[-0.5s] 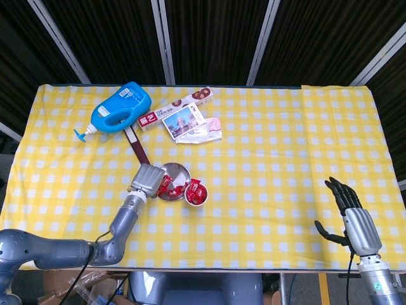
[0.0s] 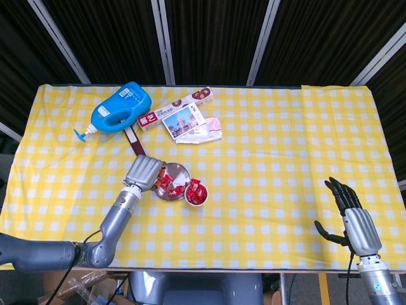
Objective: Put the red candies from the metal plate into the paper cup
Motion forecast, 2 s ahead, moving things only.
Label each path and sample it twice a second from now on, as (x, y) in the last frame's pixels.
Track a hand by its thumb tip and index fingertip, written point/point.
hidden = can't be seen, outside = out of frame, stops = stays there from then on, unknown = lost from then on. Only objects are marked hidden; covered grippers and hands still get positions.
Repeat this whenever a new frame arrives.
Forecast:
red wrapped candy: (159, 179) (183, 189) (195, 194) stops
left robot hand: (159, 182)/(162, 173) (182, 192)/(187, 184) (194, 198)/(200, 188) (190, 196)/(201, 176) (174, 186)/(183, 159)

